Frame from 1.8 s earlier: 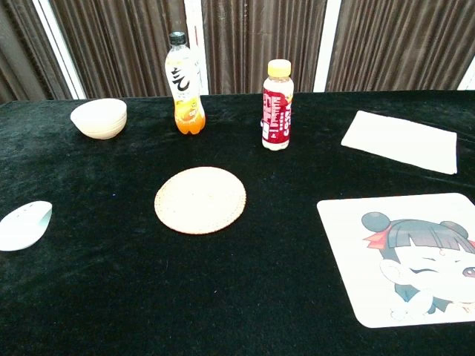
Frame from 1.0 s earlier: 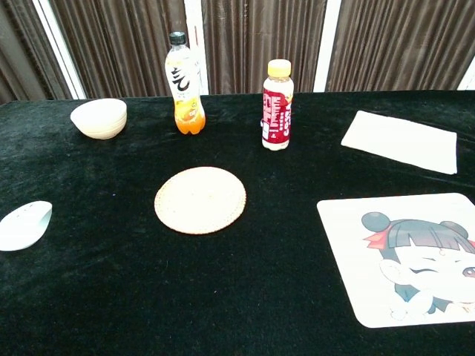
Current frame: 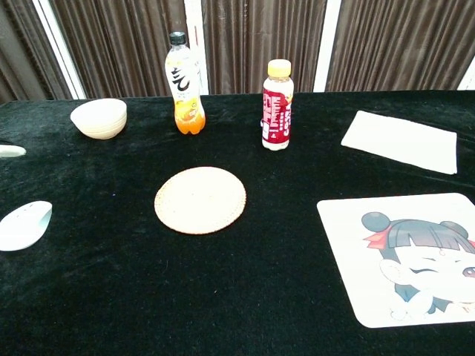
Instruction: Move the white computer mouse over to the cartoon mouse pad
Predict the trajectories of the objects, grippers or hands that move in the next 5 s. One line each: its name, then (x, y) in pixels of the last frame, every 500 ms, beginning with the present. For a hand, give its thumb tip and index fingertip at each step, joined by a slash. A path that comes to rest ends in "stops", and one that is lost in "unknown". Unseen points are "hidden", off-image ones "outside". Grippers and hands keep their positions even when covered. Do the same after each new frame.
white computer mouse: (25, 225) (27, 225) (40, 221) (35, 222) (49, 214) (128, 201) (213, 206) (281, 229) (303, 238) stops
left robot hand: (0, 226)/(25, 151) (0, 237)/(60, 162) (19, 240)/(63, 199) (22, 246)/(56, 208) (33, 239)/(72, 202) (110, 224)/(149, 188) (194, 226)/(235, 193) (256, 249)/(312, 205) (254, 241)/(324, 176) (129, 191)/(183, 108) outside

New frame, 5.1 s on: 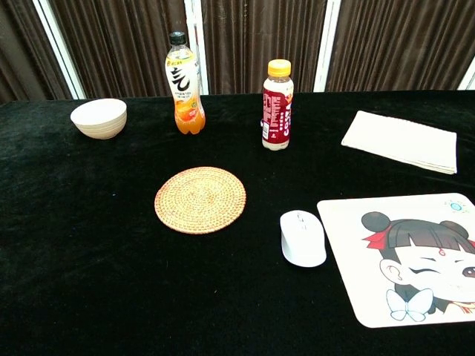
white computer mouse: (303, 238) (303, 238) (303, 238) (301, 238) (289, 236) (287, 231) (284, 228) (286, 228) (305, 225) (335, 207) (373, 193)
right robot hand: outside (449, 205)/(417, 126) (342, 241)/(298, 158) (324, 245)/(283, 172) (299, 257)/(260, 188) (293, 256)/(261, 200) (290, 252)/(263, 208) (293, 252)/(269, 213) (314, 249)/(287, 209) (352, 228)/(324, 187) (394, 212)/(364, 173)

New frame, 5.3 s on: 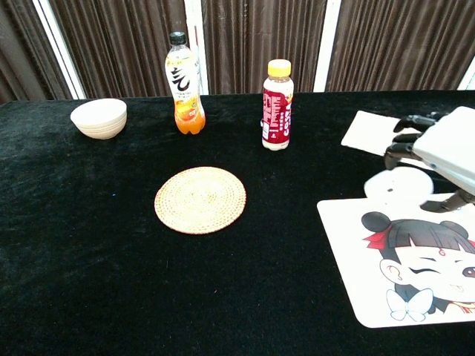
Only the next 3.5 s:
white computer mouse: (399, 188) (430, 229) (426, 260) (426, 260) (426, 260) (425, 260) (413, 263) (412, 263)
right robot hand: (422, 206)/(390, 168) (456, 249)/(413, 212) (455, 275)/(402, 225) (468, 240)/(421, 191) (450, 239)/(405, 194) (462, 251)/(395, 205) (435, 233)/(388, 186) (466, 206)/(446, 150)

